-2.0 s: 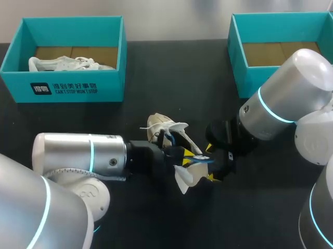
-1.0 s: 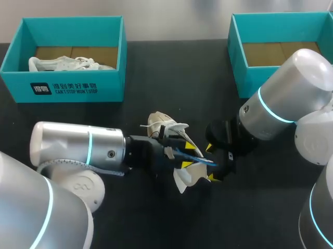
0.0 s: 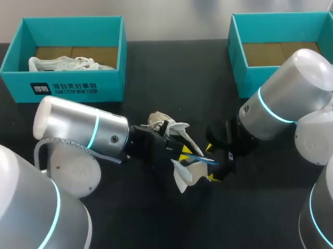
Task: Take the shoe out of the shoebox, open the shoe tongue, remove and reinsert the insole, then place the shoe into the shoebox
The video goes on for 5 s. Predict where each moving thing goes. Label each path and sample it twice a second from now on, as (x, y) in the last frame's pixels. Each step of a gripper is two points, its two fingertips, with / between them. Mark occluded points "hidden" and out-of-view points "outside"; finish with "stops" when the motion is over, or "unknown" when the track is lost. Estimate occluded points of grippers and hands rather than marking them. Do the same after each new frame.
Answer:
robot's left gripper: (190, 157)/(189, 158) (185, 154)/(184, 156) (187, 151)/(182, 162) (191, 152)/(184, 162) (193, 156)/(190, 161) (189, 157)/(188, 159) (192, 155)/(187, 164) (183, 148)/(177, 159) (181, 143)/(176, 152) (181, 144)/(176, 151) (174, 148)/(172, 150)

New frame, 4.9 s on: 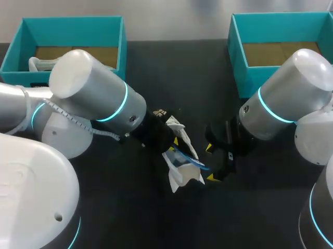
white sneaker: (174, 150) (174, 150) (175, 149) (175, 149) (175, 150) (174, 158) stops
black and blue insole: (182, 153) (181, 151) (179, 150) (180, 150) (182, 146) (177, 158) stops
robot's left gripper: (175, 146)/(172, 149) (174, 155)/(173, 155) (174, 159)/(174, 160) (183, 155)/(177, 161) (183, 147)/(178, 154) (181, 157)/(174, 165) (181, 160)/(172, 166) (179, 161)/(169, 166) (181, 162)/(172, 168) (174, 167)/(167, 178) (174, 169)/(171, 180)

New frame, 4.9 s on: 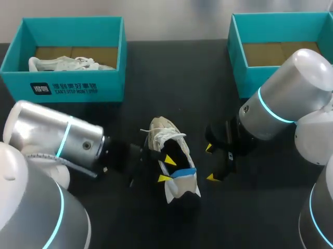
robot's left gripper: (174, 169)/(170, 180) (178, 170)/(177, 176) (176, 176)/(176, 177) (177, 172)/(177, 173) (173, 169)/(172, 170) (181, 161)/(174, 172) (177, 160)/(171, 172) (181, 166)/(176, 176) (187, 163)/(180, 171) (184, 161)/(175, 168) (182, 160)/(172, 165)
robot's right gripper: (210, 181)/(209, 156) (210, 181)/(209, 156) (210, 181)/(209, 156) (210, 181)/(209, 156) (210, 181)/(209, 156) (210, 181)/(209, 156) (210, 181)/(209, 156) (210, 181)/(209, 156) (210, 181)/(209, 156) (210, 181)/(209, 156) (230, 181)/(228, 156)

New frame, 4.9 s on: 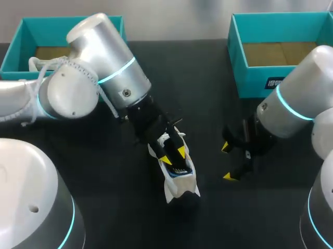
robot's left gripper: (182, 160)/(172, 166) (180, 155)/(169, 159) (169, 152)/(158, 154) (160, 151)/(159, 151) (157, 154)/(157, 154) (166, 161)/(165, 161) (174, 169)/(173, 169) (182, 174)/(182, 174) (184, 182)/(184, 182) (183, 182)/(183, 183) (181, 188)/(180, 188)
robot's right gripper: (225, 181)/(223, 156) (241, 179)/(237, 154) (255, 176)/(252, 151) (264, 176)/(260, 151) stops

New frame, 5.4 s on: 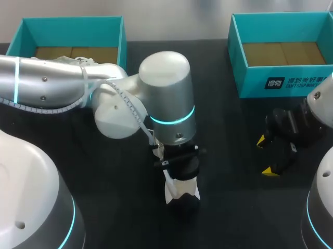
robot's left gripper: (184, 183)/(183, 184) (185, 192)/(184, 192) (185, 181)/(185, 181) (183, 174)/(183, 174) (176, 173)/(171, 175) (192, 164)/(168, 173) (194, 161)/(167, 172) (191, 158)/(163, 169) (188, 153)/(161, 164) (188, 148)/(161, 157) (187, 137)/(159, 146)

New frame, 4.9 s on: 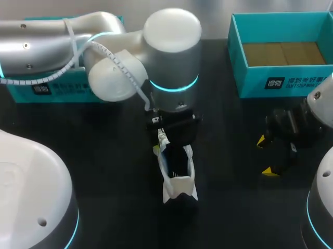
robot's left gripper: (187, 141)/(160, 150) (183, 125)/(155, 135) (176, 120)/(164, 123) (176, 133)/(166, 135) (178, 146)/(168, 148) (178, 149)/(168, 150) (182, 154)/(174, 155) (176, 148)/(167, 150) (183, 161)/(174, 162) (184, 150)/(175, 152) (178, 150)/(170, 152)

